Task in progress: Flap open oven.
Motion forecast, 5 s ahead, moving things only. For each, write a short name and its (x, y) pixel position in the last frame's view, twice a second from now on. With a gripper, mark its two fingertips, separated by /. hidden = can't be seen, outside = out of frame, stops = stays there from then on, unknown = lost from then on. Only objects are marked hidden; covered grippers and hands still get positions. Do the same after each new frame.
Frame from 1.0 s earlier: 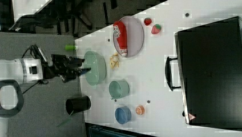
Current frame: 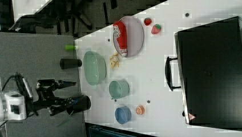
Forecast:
oven door with black handle: (180, 75) (180, 75) (180, 75) (180, 75) (180, 75) (180, 75) (180, 74) (179, 74) (175, 73) (172, 73) (171, 72)
black robot gripper: (76, 83)/(81, 98) (93, 83)/(96, 93) (109, 84)/(111, 88) (133, 81)/(136, 83) (155, 79)/(159, 81) (173, 80)/(177, 81) (175, 79)/(179, 79) (174, 77)/(178, 77) (169, 75)/(172, 76) (162, 73)/(165, 74) (159, 73)/(162, 74)

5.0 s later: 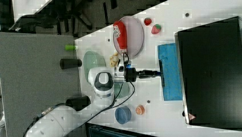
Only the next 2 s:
black robot gripper: (159, 73)/(162, 74) (157, 74)/(160, 74) (139, 69)/(142, 70) (122, 63)/(124, 65) (110, 60)/(112, 62)

